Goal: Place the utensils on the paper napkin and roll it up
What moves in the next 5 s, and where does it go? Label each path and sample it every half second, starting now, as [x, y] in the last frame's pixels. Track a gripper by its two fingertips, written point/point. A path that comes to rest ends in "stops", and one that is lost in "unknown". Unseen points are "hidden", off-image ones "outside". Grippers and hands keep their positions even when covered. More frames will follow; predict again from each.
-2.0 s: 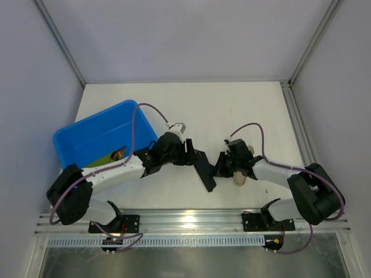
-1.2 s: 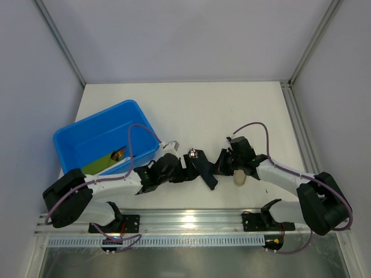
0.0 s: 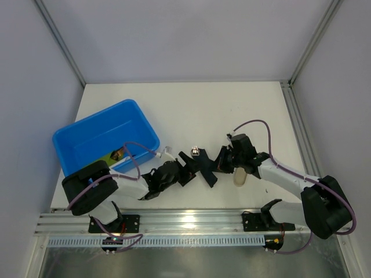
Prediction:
robot's left gripper: [195, 174]/[204, 164] [206, 179]/[210, 166] [209, 174]/[212, 161] [209, 169]/[210, 156] [209, 168]/[211, 158] [210, 168]/[211, 159] [210, 168]/[211, 160] [211, 166]/[212, 160] [211, 166]/[212, 161] [211, 167]/[212, 163] [211, 166]/[211, 165]

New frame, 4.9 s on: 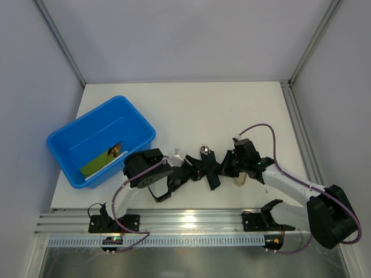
robot's left gripper: [210, 167]/[212, 163] [211, 167]/[211, 166] [211, 168]/[212, 167] [212, 169]/[212, 169] stops
robot's right gripper: [215, 172]/[215, 172] [215, 173]/[215, 173] [218, 172]/[225, 174] [220, 171]/[228, 173] [214, 175]/[222, 175] [212, 174]/[219, 174] [211, 176]/[219, 177] [208, 178]/[215, 179] [207, 177]/[214, 178] stops

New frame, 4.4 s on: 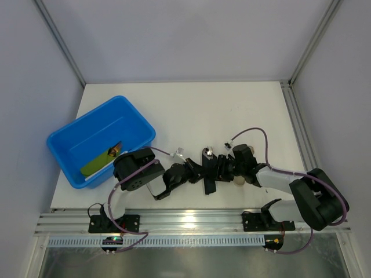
robot's left gripper: [211, 171]/[212, 170] [211, 171]/[212, 170] [213, 174]/[213, 173] [214, 174]/[215, 174] [215, 174]/[215, 173] [216, 174]/[216, 173] [216, 174]/[217, 173] [216, 174]/[216, 174] [215, 176]/[217, 174] [212, 175]/[216, 171] [203, 177]/[211, 172]
robot's right gripper: [207, 177]/[211, 178] [208, 176]/[211, 178] [214, 167]/[223, 169] [218, 173]/[227, 175] [218, 176]/[227, 179] [219, 185]/[226, 188] [215, 185]/[222, 188] [215, 179]/[221, 183] [215, 180]/[222, 183] [214, 175]/[221, 178] [213, 175]/[220, 177]

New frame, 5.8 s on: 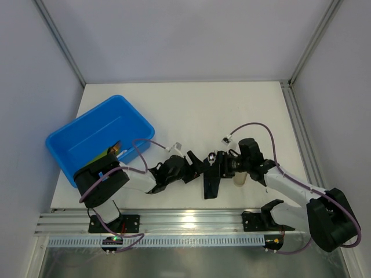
robot's left gripper: [200, 174]/[209, 167] [199, 173]/[209, 166] [198, 174]/[207, 167] [202, 174]/[209, 167] [203, 174]/[210, 167] [205, 176]/[212, 169] [205, 176]/[212, 170] [209, 173]/[214, 169] [209, 175]/[214, 170] [211, 175]/[215, 170] [214, 174]/[218, 169]
robot's right gripper: [205, 176]/[210, 176] [216, 161]/[223, 162] [224, 171]/[224, 171] [216, 176]/[216, 176] [210, 178]/[210, 178] [206, 177]/[206, 177] [206, 177]/[206, 177] [207, 177]/[207, 177] [207, 176]/[207, 176] [209, 174]/[209, 174] [214, 175]/[214, 175]

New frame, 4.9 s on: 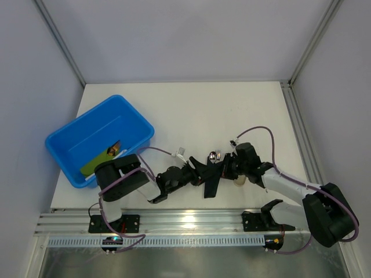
robot's left gripper: [214, 174]/[217, 169] [216, 174]/[219, 170] [216, 175]/[220, 170] [216, 175]/[219, 170] [216, 175]/[219, 170] [215, 175]/[219, 170] [215, 161]/[218, 160] [226, 153]/[226, 153] [218, 167]/[218, 167] [222, 165]/[222, 165] [222, 167]/[222, 167]
robot's right gripper: [213, 175]/[213, 175] [221, 177]/[221, 177] [219, 175]/[224, 177] [220, 176]/[225, 179] [217, 177]/[222, 180] [217, 176]/[217, 176] [220, 178]/[220, 178] [222, 180]/[222, 180] stops

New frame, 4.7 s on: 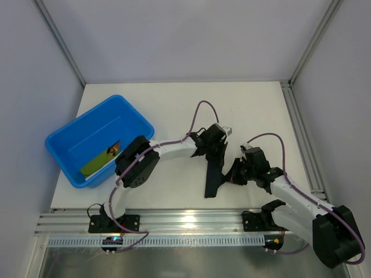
robot's left gripper: [224, 166]/[224, 166] [222, 166]/[222, 166] [221, 165]/[221, 165] [220, 165]/[220, 165] [220, 161]/[220, 161] [218, 165]/[218, 165] [221, 181]/[221, 181] [221, 182]/[221, 182] [220, 182]/[220, 182] [221, 193]/[221, 193] [220, 193]/[220, 193]

